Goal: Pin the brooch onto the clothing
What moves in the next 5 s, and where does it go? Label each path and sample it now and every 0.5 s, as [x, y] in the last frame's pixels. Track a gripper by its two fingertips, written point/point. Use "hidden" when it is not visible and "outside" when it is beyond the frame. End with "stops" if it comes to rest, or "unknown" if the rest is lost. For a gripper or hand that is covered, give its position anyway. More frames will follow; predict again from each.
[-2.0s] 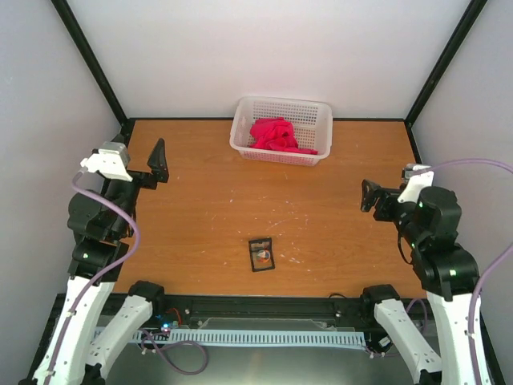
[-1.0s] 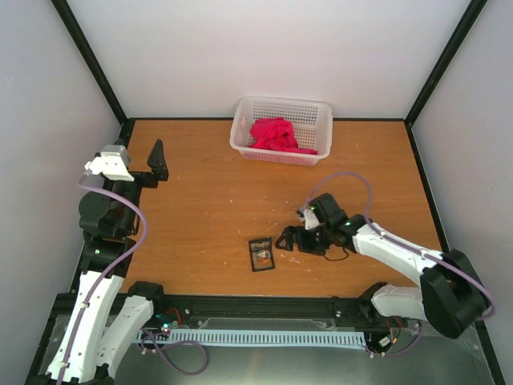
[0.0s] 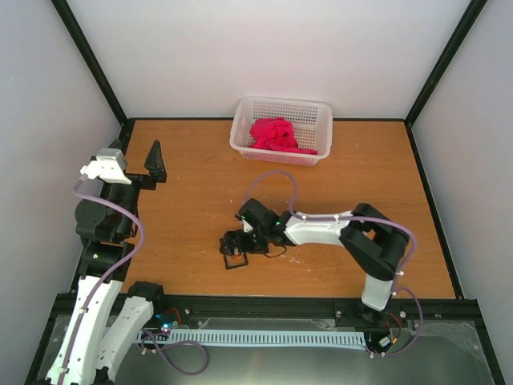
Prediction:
black brooch display box: [234, 252] [179, 252] [168, 252] stops
white plastic basket: [281, 131] [281, 131] [281, 131] [281, 131] [281, 131] [322, 137] [361, 143] [361, 143] [364, 142] stops
red t-shirt: [277, 136] [277, 136] [277, 136] [277, 136] [277, 136] [320, 142] [358, 148] [358, 148] [362, 146] [393, 122] [317, 89]
robot's left gripper: [120, 140]/[158, 141] [119, 140]/[157, 141] [120, 141]/[158, 143] [125, 141]/[163, 145] [131, 142]/[169, 146] [132, 142]/[169, 146] [134, 142]/[171, 147] [136, 142]/[173, 147] [136, 142]/[173, 147] [137, 142]/[174, 147] [142, 141]/[178, 145]
robot's right gripper: [220, 251]/[244, 250] [155, 243]/[180, 241] [199, 211]/[226, 204] [263, 122]/[291, 120] [278, 141]/[292, 139] [349, 146]/[353, 146] [391, 119]/[394, 120] [364, 146]/[394, 150] [385, 146]/[385, 146] [407, 92]/[409, 92] [358, 44]/[359, 44]

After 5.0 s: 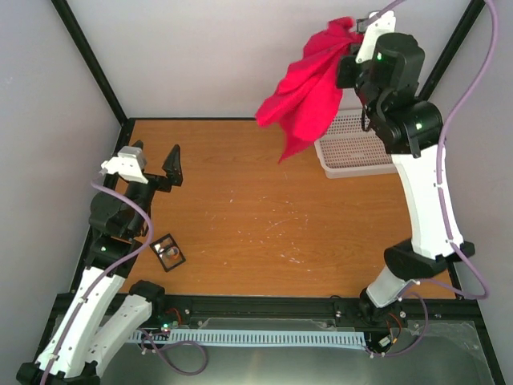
red t-shirt: [311, 87] [283, 183] [277, 203] [278, 203] [281, 203] [280, 203] [280, 204] [276, 202] [267, 197] [262, 212] [251, 191]
robot's left gripper: [142, 141]/[178, 145] [149, 139]/[183, 142] [226, 154]/[247, 158] [280, 188]/[289, 192] [264, 129]/[265, 130] [238, 145]/[264, 156] [236, 174]/[255, 184] [234, 172]/[234, 172] [199, 149]/[200, 149] [192, 162]/[192, 162] [125, 106]/[126, 106]
robot's right gripper: [351, 46]/[353, 46] [288, 175]/[301, 173] [305, 181]/[329, 182] [303, 200]/[306, 201] [316, 145]/[316, 145] [332, 164]/[343, 164] [324, 184]/[341, 187] [299, 197]/[308, 201] [298, 227]/[298, 227] [304, 258]/[304, 258] [349, 160]/[349, 160]

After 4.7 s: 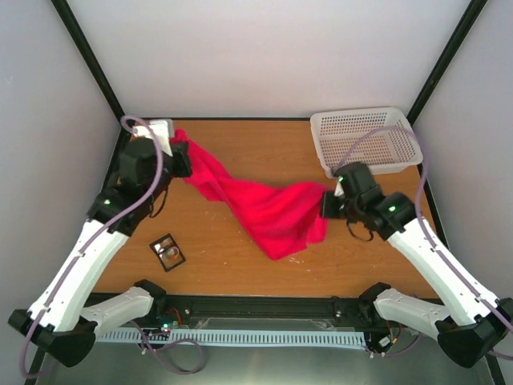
red t-shirt: [260, 204] [243, 179] [249, 134] [269, 134] [258, 197] [257, 209] [258, 213] [258, 213] [258, 213] [263, 220] [268, 227]
robot's left gripper: [183, 143]/[184, 143] [68, 90]/[69, 90] [188, 36]/[189, 36] [174, 71]/[174, 71] [172, 167]/[173, 166] [173, 173]/[174, 173] [173, 179]/[173, 179] [175, 179]/[175, 179] [175, 178]/[176, 178] [181, 179]/[183, 179] [187, 193]/[190, 192]
robot's right gripper: [323, 201]/[323, 201] [337, 166]/[337, 166] [340, 101]/[340, 101] [326, 158]/[326, 158] [303, 252]/[303, 252] [280, 226]/[302, 221] [266, 165]/[289, 154] [252, 162]/[271, 150] [263, 165]/[269, 162] [298, 186]/[299, 186] [312, 209]/[312, 209]

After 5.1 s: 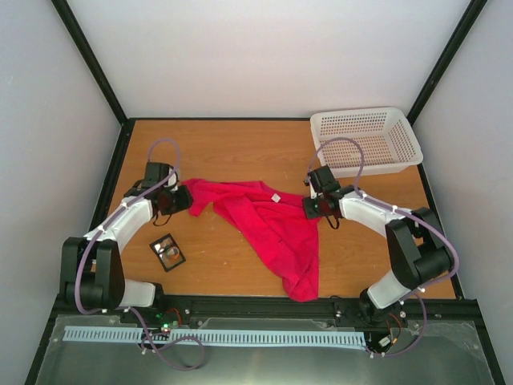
red t-shirt: [269, 227] [269, 229] [269, 241] [269, 249] [269, 249] [268, 235] [264, 188] [253, 162] [256, 183] [240, 207] [235, 212]
robot's left gripper: [188, 201]/[193, 199] [203, 170]/[226, 166] [210, 220]/[226, 218] [209, 191]/[225, 191] [216, 210]/[230, 212] [220, 203]/[221, 203] [198, 112]/[199, 112] [112, 109]/[113, 110] [117, 73]/[118, 74] [172, 106]/[182, 106] [159, 105]/[189, 100]
robot's right gripper: [311, 207]/[312, 207] [304, 211]/[304, 211] [305, 230]/[305, 230] [304, 241]/[304, 241] [304, 241]/[304, 241] [301, 227]/[301, 227] [308, 129]/[308, 129] [373, 124]/[373, 123] [383, 86]/[383, 86] [297, 103]/[305, 99] [282, 114]/[304, 108]

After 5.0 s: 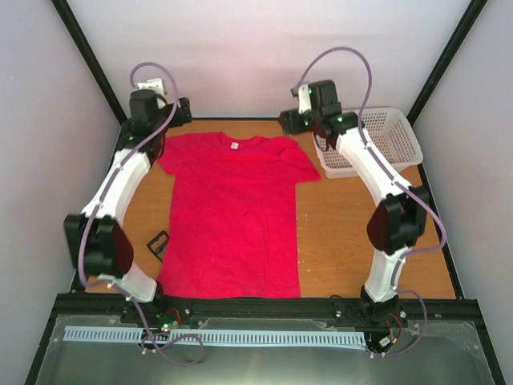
red t-shirt: [235, 213] [235, 213] [238, 208] [241, 204] [241, 203] [241, 203] [247, 203] [254, 205] stops
robot's left gripper: [160, 107]/[189, 102] [220, 190]/[243, 188] [225, 203]/[247, 200] [221, 199]/[244, 195] [211, 197]/[235, 194] [208, 202]/[232, 197] [208, 204]/[232, 198] [210, 206]/[233, 200] [222, 218]/[245, 213] [212, 233]/[236, 226] [208, 231]/[232, 224]
robot's right gripper: [278, 122]/[300, 117] [265, 171]/[286, 169] [263, 155]/[273, 153] [277, 139]/[296, 136] [248, 164]/[272, 159] [268, 242]/[293, 240] [285, 236]/[312, 240] [293, 223]/[319, 225] [301, 180]/[328, 181] [307, 152]/[336, 152] [312, 163]/[339, 167]

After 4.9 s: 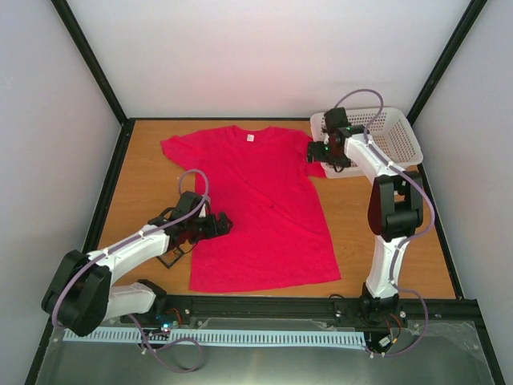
white plastic basket: [366, 142] [389, 167] [389, 167] [392, 183] stops
robot's left gripper: [208, 232]/[232, 224] [208, 229]/[232, 222] [210, 221]/[234, 215] [210, 219]/[235, 214] [210, 219]/[234, 214] [210, 219]/[234, 214] [208, 221]/[233, 215] [206, 215]/[231, 209] [168, 172]/[193, 160] [149, 187]/[176, 173] [135, 178]/[165, 165]
robot's right gripper: [309, 159]/[336, 163] [357, 194]/[387, 204] [340, 174]/[366, 185] [361, 190]/[389, 205] [299, 151]/[326, 147] [298, 152]/[317, 145] [326, 142]/[343, 137] [320, 118]/[345, 113] [256, 187]/[280, 181] [189, 240]/[206, 224] [158, 261]/[172, 242]

